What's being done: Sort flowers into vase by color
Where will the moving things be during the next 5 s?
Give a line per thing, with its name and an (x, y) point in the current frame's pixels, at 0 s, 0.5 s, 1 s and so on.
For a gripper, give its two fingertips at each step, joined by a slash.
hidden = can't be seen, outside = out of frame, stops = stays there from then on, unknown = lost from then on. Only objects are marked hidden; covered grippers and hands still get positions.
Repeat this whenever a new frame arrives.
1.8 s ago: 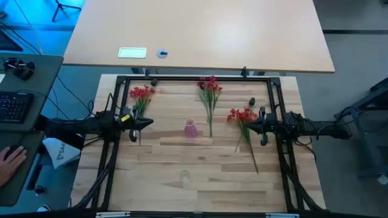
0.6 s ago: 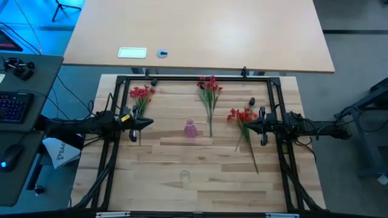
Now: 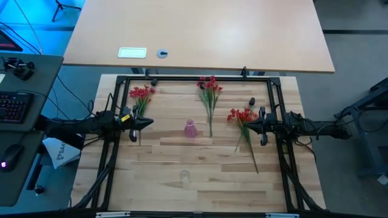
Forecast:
robot's left gripper: (154, 121)/(154, 121) (154, 121)/(154, 121) (148, 107)/(148, 107) (142, 87)/(142, 87) (146, 97)/(150, 98) (144, 95)/(151, 98) (149, 96)/(155, 99) (144, 92)/(151, 95) (146, 90)/(150, 92) stops

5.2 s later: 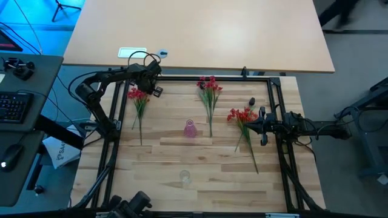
black tulip with bare stem: (144, 102) (143, 102) (142, 102) (146, 92) (147, 97) (147, 97) (147, 97) (147, 97) (146, 96) (148, 98) (157, 101)
red flower bunch: (139, 107) (139, 107) (139, 107) (146, 98) (147, 100) (147, 100) (147, 100) (147, 100) (146, 99) (148, 100) (154, 103)
robot's left gripper: (146, 91)/(149, 92) (146, 92)/(149, 93) (147, 90)/(148, 91) (151, 77)/(151, 77) (153, 82)/(153, 82) (147, 91)/(150, 92) (147, 90)/(150, 92) (148, 92)/(150, 93) (148, 91)/(148, 91) (151, 93)/(151, 94) (157, 95)/(158, 96)

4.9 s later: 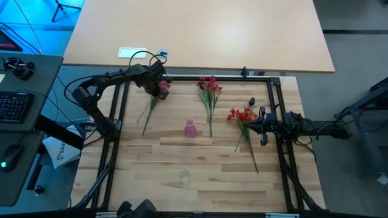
black tulip with bare stem: (155, 99) (164, 108) (166, 111) (166, 111) (166, 111) (166, 109) (176, 82) (193, 100) (195, 107) stops
robot's left gripper: (156, 94)/(157, 95) (154, 102)/(156, 104) (164, 107)/(166, 108) (170, 104)/(173, 109) (168, 106)/(170, 112) (171, 105)/(171, 105) (178, 79)/(178, 79) (195, 99)/(195, 99) (198, 102)/(198, 102) (197, 102)/(197, 102) (198, 106)/(198, 106)

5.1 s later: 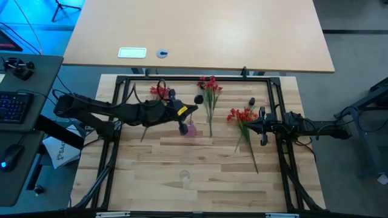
black tulip with bare stem: (195, 109) (192, 114) (188, 113) (183, 112) (178, 116) stops
robot's left gripper: (197, 107)/(197, 107) (195, 112)/(195, 112) (189, 110)/(192, 116) (172, 101)/(177, 112) (161, 83)/(166, 93) (159, 61)/(165, 68) (158, 62)/(165, 68) (145, 73)/(152, 79) (149, 80)/(155, 85) (147, 72)/(152, 76) (147, 73)/(152, 76)
robot's right gripper: (244, 125)/(244, 125) (244, 125)/(244, 125) (244, 125)/(244, 125) (244, 125)/(244, 125) (244, 124)/(244, 124) (274, 92)/(274, 92) (222, 87)/(222, 87) (215, 74)/(215, 74) (216, 95)/(216, 95) (204, 105)/(205, 104) (201, 107)/(206, 104)

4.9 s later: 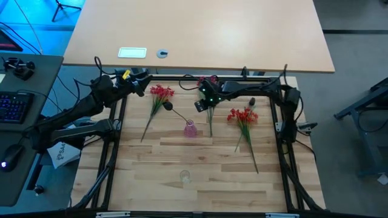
black tulip with green leaves: (206, 104) (206, 104) (207, 105) (207, 105) (207, 105) (207, 105) (207, 105) (200, 94) (189, 64) (198, 73) (204, 83)
robot's left gripper: (147, 73)/(152, 76) (147, 73)/(152, 76) (147, 74)/(152, 77) (147, 74)/(152, 77) (147, 74)/(152, 77) (147, 74)/(152, 77) (147, 74)/(152, 77) (145, 71)/(150, 74) (132, 63)/(137, 67) (133, 64)/(138, 69) (131, 63)/(136, 66)
robot's right gripper: (201, 107)/(206, 105) (203, 107)/(208, 105) (204, 108)/(209, 106) (205, 109)/(210, 107) (205, 109)/(209, 107) (204, 108)/(208, 106) (204, 107)/(208, 106) (200, 95)/(200, 95) (185, 70)/(185, 70) (208, 79)/(208, 79) (194, 94)/(194, 94)

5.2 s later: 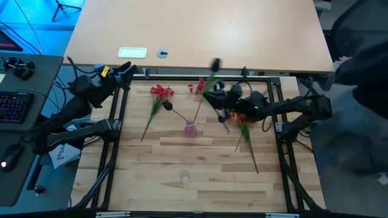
black tulip with green leaves: (207, 87) (193, 97) (187, 102) (188, 106) (191, 109) (193, 110) stops
robot's left gripper: (131, 63)/(136, 66) (131, 63)/(136, 65) (132, 63)/(137, 66) (133, 64)/(137, 66) (135, 65)/(140, 67) (135, 65)/(140, 67) (135, 65)/(140, 67) (135, 65)/(140, 67) (140, 69)/(144, 74) (142, 72)/(145, 78) (143, 72)/(145, 77)
robot's right gripper: (204, 93)/(204, 93) (191, 102)/(191, 102) (186, 102)/(186, 102) (186, 107)/(186, 107) (186, 111)/(187, 107) (195, 119)/(197, 110) (217, 128)/(219, 119) (237, 143)/(246, 141) (235, 142)/(243, 144) (241, 146)/(246, 146) (247, 145)/(252, 144)

